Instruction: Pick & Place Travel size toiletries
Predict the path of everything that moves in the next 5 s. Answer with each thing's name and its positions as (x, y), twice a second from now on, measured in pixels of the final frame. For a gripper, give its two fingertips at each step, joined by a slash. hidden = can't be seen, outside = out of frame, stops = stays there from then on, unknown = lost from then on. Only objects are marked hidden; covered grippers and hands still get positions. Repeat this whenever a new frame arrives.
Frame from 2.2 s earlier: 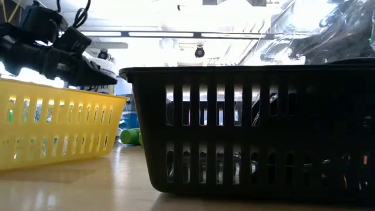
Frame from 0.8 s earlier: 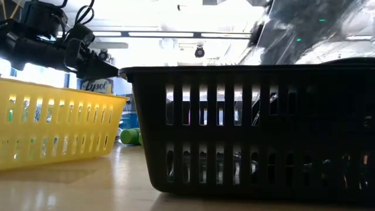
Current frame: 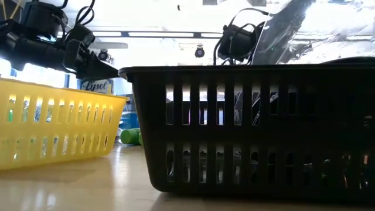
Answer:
robot's right gripper: (231, 133)/(226, 134) (232, 149)/(226, 147) (227, 146)/(227, 146) (222, 81)/(222, 81) (278, 55)/(278, 55) (338, 65)/(338, 65) (339, 99)/(339, 99) (338, 109)/(337, 109) (358, 103)/(349, 107) (340, 82)/(333, 87) (315, 82)/(314, 82)

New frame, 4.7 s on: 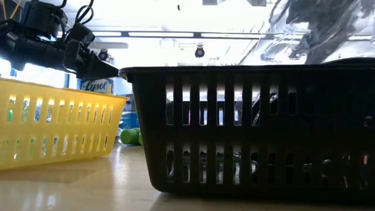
robot's left gripper: (125, 74)/(125, 74) (125, 74)/(125, 74) (125, 74)/(125, 74) (125, 73)/(125, 73) (125, 74)/(125, 74) (125, 75)/(125, 75) (125, 75)/(125, 75) (126, 71)/(126, 71) (126, 69)/(126, 69) (132, 60)/(132, 60) (161, 49)/(161, 49)
robot's right gripper: (312, 70)/(308, 73) (294, 83)/(294, 83) (248, 33)/(248, 33) (248, 56)/(248, 56) (274, 29)/(274, 29) (290, 34)/(290, 34) (294, 42)/(294, 42) (297, 19)/(297, 19) (298, 15)/(298, 15) stops

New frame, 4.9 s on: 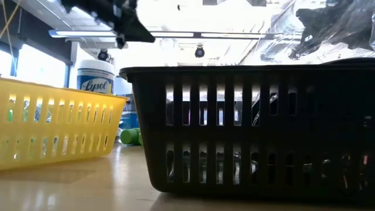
green travel bottle: hidden hidden hidden hidden hidden hidden hidden hidden hidden (114, 14) (101, 20)
robot's left gripper: (156, 42)/(156, 42) (184, 63)/(184, 63) (190, 77)/(188, 77) (202, 97)/(180, 99) (187, 122)/(164, 121) (189, 138)/(166, 138) (186, 139)/(175, 140) (192, 107)/(182, 109) (156, 43)/(147, 38) (125, 24)/(121, 17) (107, 28)/(104, 18)
robot's right gripper: (298, 12)/(298, 12) (298, 15)/(298, 15) (297, 19)/(297, 19) (299, 22)/(299, 22) (300, 25)/(300, 25) (300, 24)/(300, 24) stops

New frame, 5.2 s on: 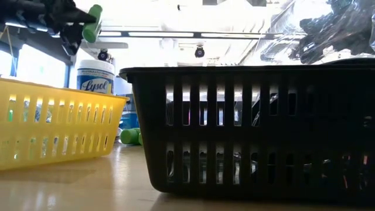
green travel bottle: (93, 23) (117, 14) (152, 54) hidden hidden hidden hidden hidden hidden hidden hidden
robot's left gripper: (101, 32)/(97, 22) (119, 23)/(119, 16) (159, 64)/(156, 64) (154, 98)/(148, 100) (150, 113)/(142, 114) (149, 119)/(141, 120) (145, 115)/(132, 117) (148, 61)/(145, 62) (123, 17)/(123, 16) (113, 37)/(113, 37) (115, 55)/(115, 55)

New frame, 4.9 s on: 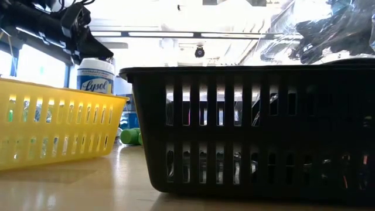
robot's left gripper: (114, 55)/(114, 55) (117, 62)/(117, 62) (116, 71)/(116, 71) (117, 68)/(117, 68) stops
robot's right gripper: (298, 26)/(298, 26) (296, 27)/(296, 27) (296, 27)/(296, 27) (296, 27)/(296, 27) (296, 27)/(296, 27) (283, 41)/(282, 41) (264, 45)/(264, 45) (242, 57)/(241, 58) (242, 86)/(237, 90) (257, 116)/(244, 118) (261, 148)/(249, 144)

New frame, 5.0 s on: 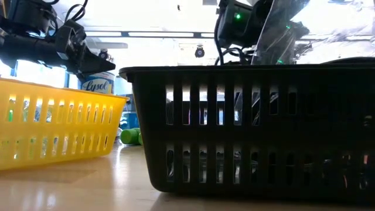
short black cable: hidden hidden hidden (176, 61) (126, 60) (77, 59) (57, 58) (49, 69) hidden hidden hidden
robot's left gripper: (116, 67)/(116, 67) (116, 66)/(116, 66) (116, 66)/(116, 66) (117, 49)/(117, 49) (111, 16)/(111, 16) outside outside outside outside outside outside
robot's right gripper: (261, 148)/(249, 144) (254, 146)/(250, 145) (236, 132)/(235, 132) (183, 66)/(182, 66) (134, 68)/(135, 68) (81, 59)/(82, 60) (54, 55)/(55, 56) (51, 68)/(53, 69) (45, 71)/(48, 74) (43, 70)/(50, 77) (70, 7)/(70, 8)

